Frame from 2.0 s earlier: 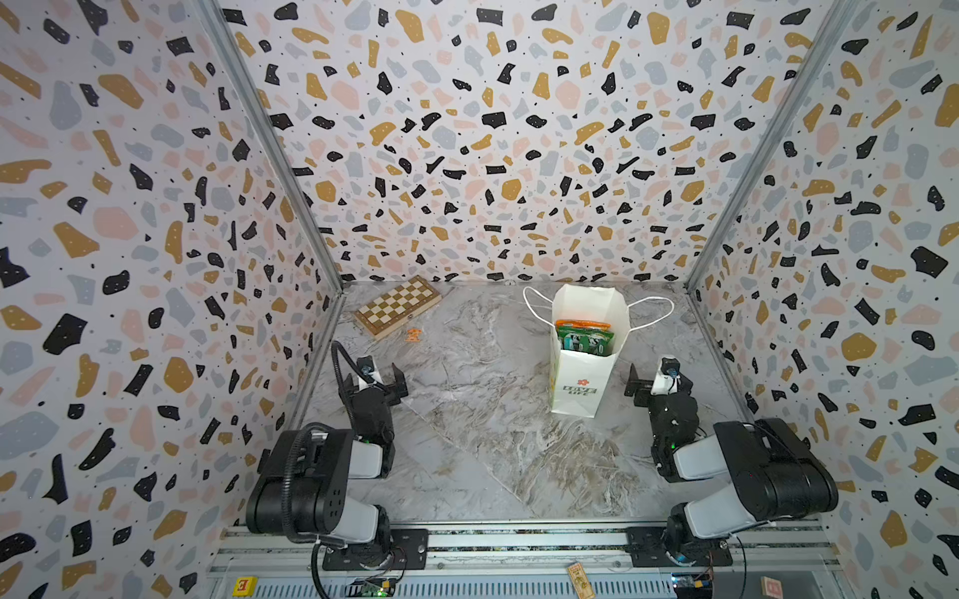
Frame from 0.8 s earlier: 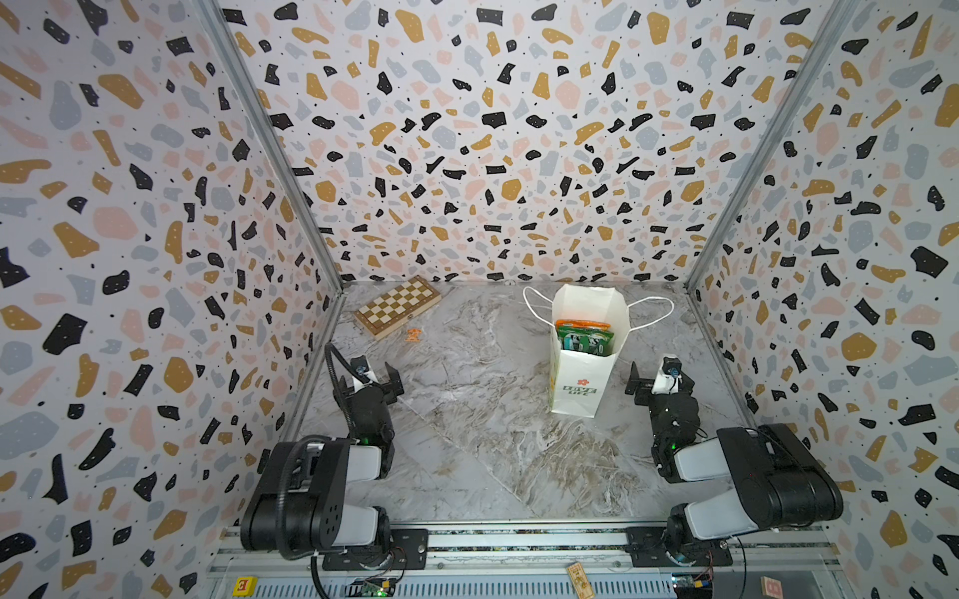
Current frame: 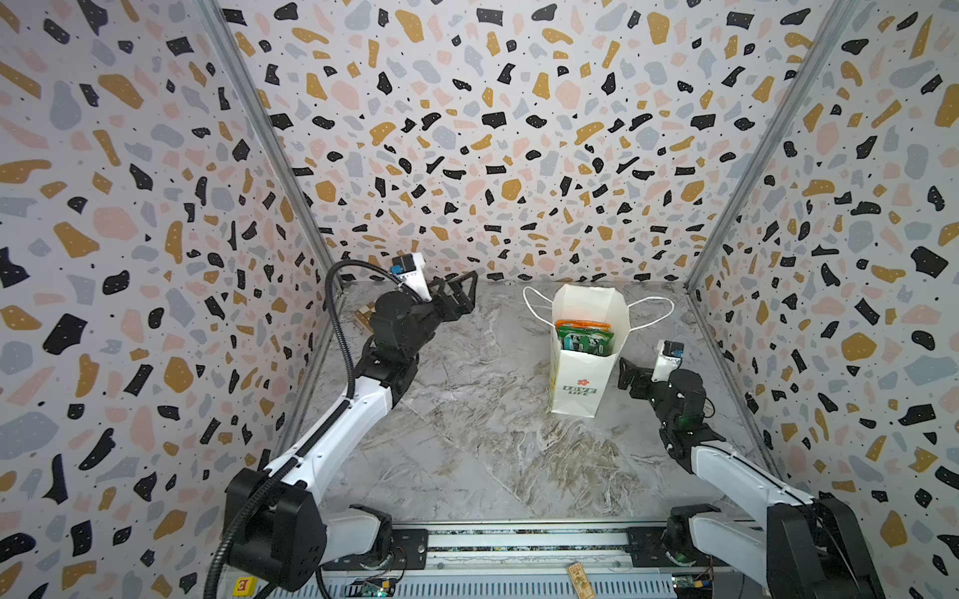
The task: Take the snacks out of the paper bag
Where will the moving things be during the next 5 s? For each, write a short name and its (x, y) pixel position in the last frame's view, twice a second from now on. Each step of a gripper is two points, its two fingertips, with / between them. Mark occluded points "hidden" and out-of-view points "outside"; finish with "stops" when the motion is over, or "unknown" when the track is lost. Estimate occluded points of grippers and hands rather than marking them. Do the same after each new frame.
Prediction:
white paper bag: (586, 350) (586, 350) (586, 350) (586, 350) (568, 346) (530, 341) (496, 335) (490, 337) (499, 343) (506, 352) (512, 364)
yellow-green snack packet: (583, 343) (583, 343) (583, 343) (583, 343) (569, 340) (541, 334) (504, 325) (498, 327) (508, 334) (515, 343) (520, 352)
orange snack packet: (583, 338) (583, 338) (583, 338) (583, 338) (571, 337) (541, 331) (505, 323) (500, 327) (509, 336) (515, 344) (520, 353)
dark green snack packet: (584, 347) (584, 347) (584, 347) (584, 347) (568, 344) (532, 337) (498, 332) (492, 337) (497, 347) (503, 356) (509, 364)
robot's left gripper: (446, 281)/(476, 275) (513, 280)/(534, 275) (532, 284)/(541, 281) (538, 281)/(538, 281) (546, 271)/(546, 271) (527, 266)/(527, 266) (505, 260)/(505, 260) (509, 283)/(509, 283) (522, 296)/(522, 296) (540, 309)/(540, 309) (545, 316)/(545, 316)
robot's right gripper: (622, 360)/(658, 364) (609, 364)/(642, 366) (609, 365)/(641, 367) (616, 367)/(649, 372) (584, 374)/(612, 374) (536, 376)/(561, 369) (494, 367)/(517, 357) (493, 378)/(517, 368) (545, 382)/(574, 379) (583, 372)/(618, 375) (558, 377)/(587, 363)

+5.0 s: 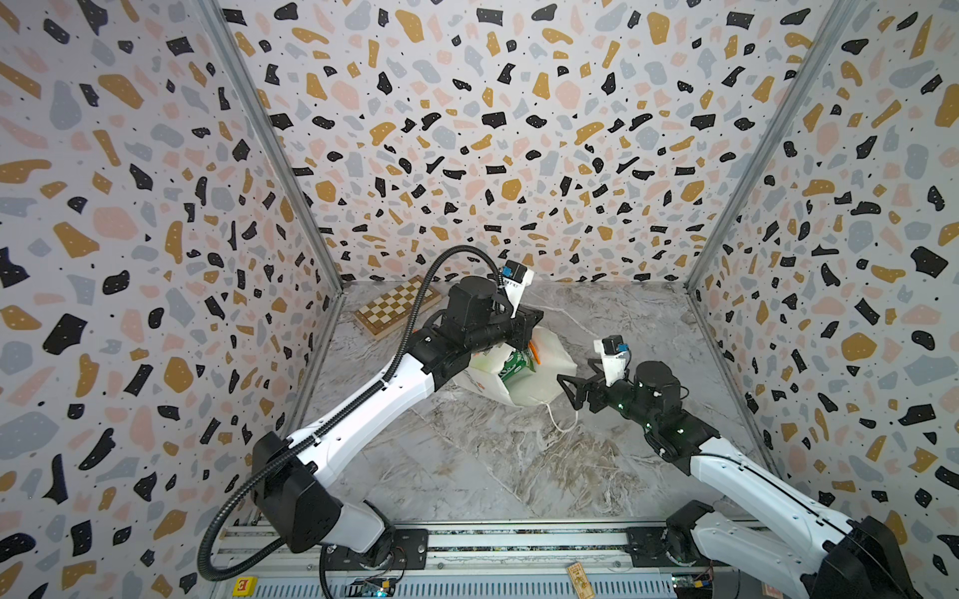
robot's right gripper: (558, 377)/(587, 363) (530, 402)/(552, 382) (519, 404)/(533, 390) (514, 377)/(525, 370) (520, 370)/(528, 367) (521, 370)/(534, 364) (518, 367)/(536, 360) (517, 364)/(532, 358) (520, 362)/(528, 359) stops

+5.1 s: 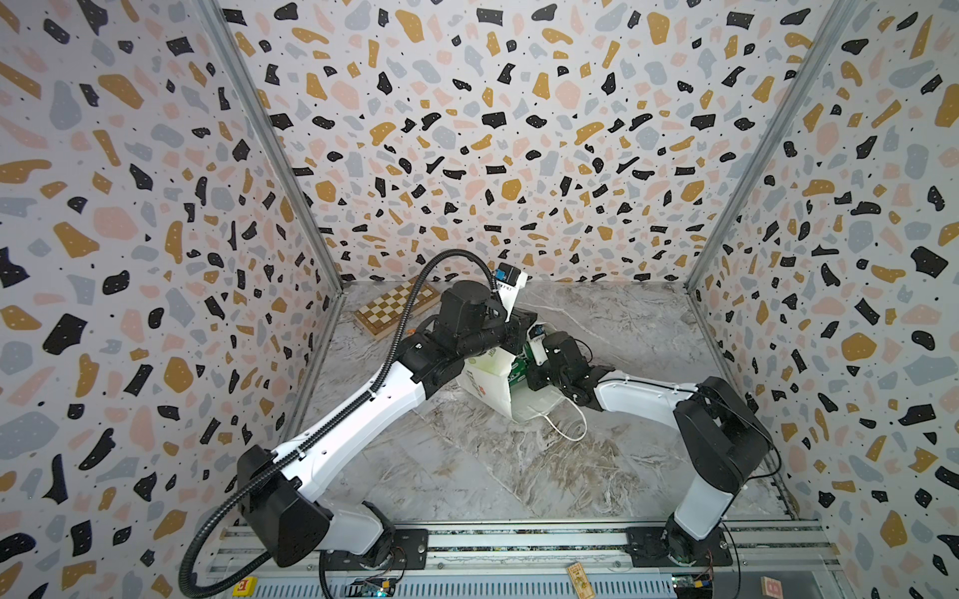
yellow-green snack packet: (520, 355) (529, 353) (545, 354) (569, 355) (602, 347) (627, 342) (605, 335) (596, 327) (603, 332) stops
robot's right gripper: (527, 361)/(527, 361) (535, 364)/(535, 364) (546, 369)/(546, 369) (569, 370)/(570, 369) (610, 347)/(611, 347) (633, 334)/(633, 334) (596, 325)/(597, 325) (592, 324)/(592, 324) (609, 336)/(609, 336) (617, 340)/(634, 339) (613, 335)/(631, 332)

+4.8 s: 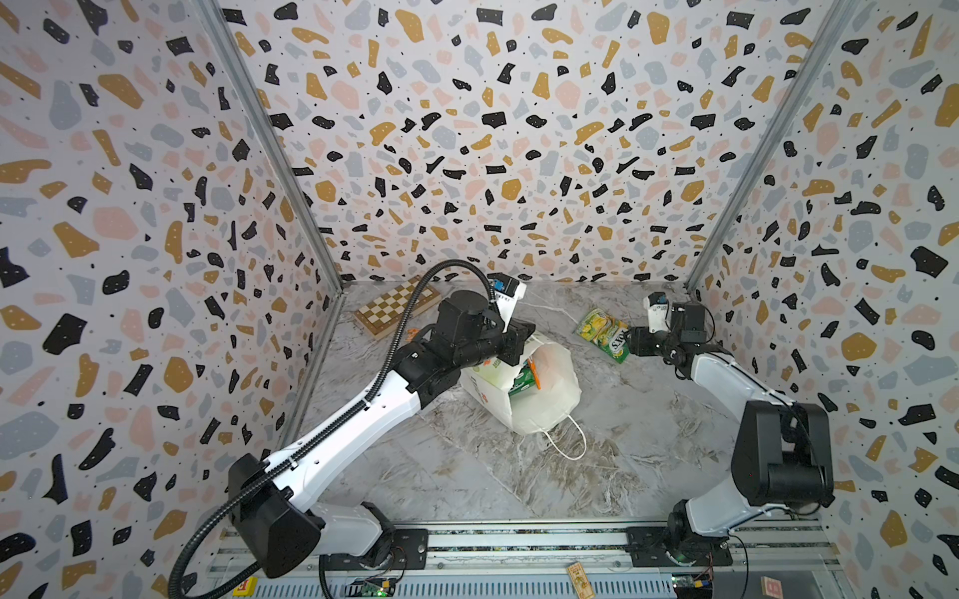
robot's right gripper: (623, 335)/(642, 335) (582, 355)/(596, 345) (544, 401)/(553, 385) (532, 404)/(544, 392) (531, 383)/(543, 374) (534, 379)/(543, 373) (532, 376)/(540, 371) (530, 368)/(538, 364) (530, 364)/(531, 364) (535, 369)/(536, 369) (543, 378)/(543, 378)

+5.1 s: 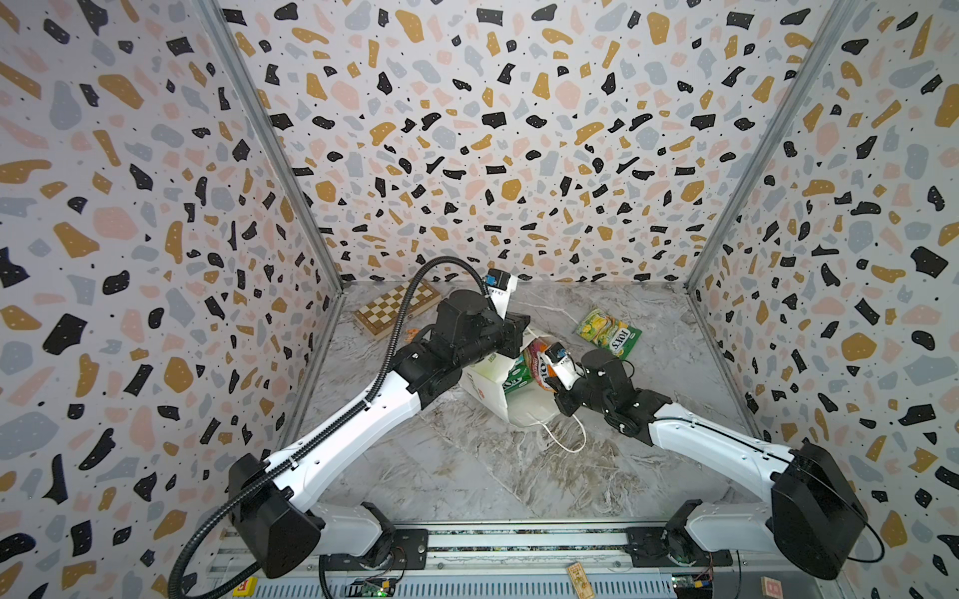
orange snack packet: (541, 364) (557, 371) (580, 364) (605, 352) (622, 350) (599, 358) (592, 356) (593, 362) stops
robot's right gripper: (545, 381)/(546, 381) (557, 389)/(557, 388) (572, 372)/(573, 371) (601, 349)/(601, 348) (626, 342)/(627, 342) (592, 354)/(593, 354) (579, 358)/(580, 358) (593, 369)/(594, 369) (599, 374)/(614, 372) (605, 363)/(625, 361) (574, 373)/(585, 362)

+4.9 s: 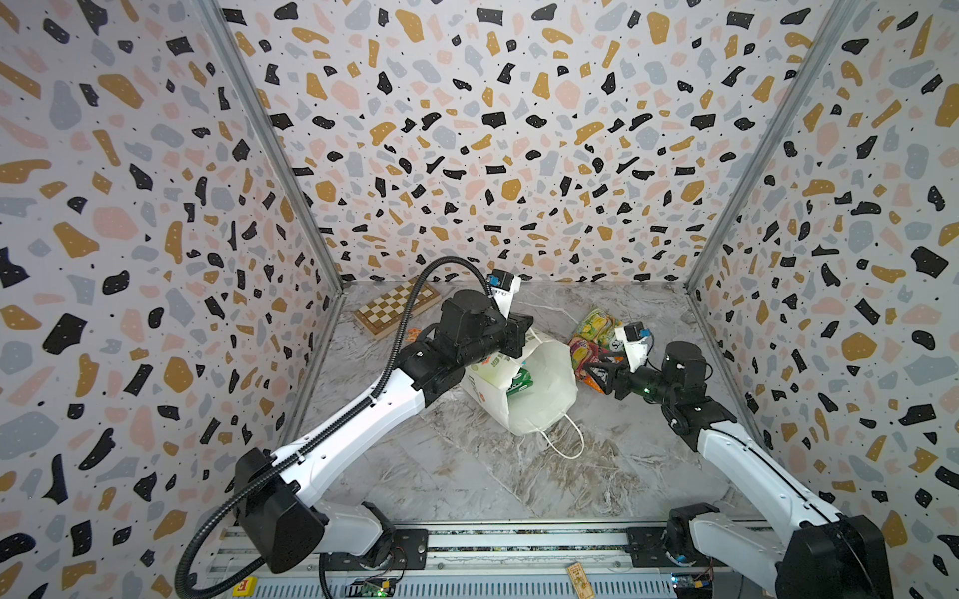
robot's right gripper: (584, 366)/(597, 357) (540, 402)/(547, 388) (523, 410)/(532, 399) (512, 388)/(522, 385) (501, 378)/(507, 380) (504, 370)/(509, 374) (504, 362)/(509, 366) stops

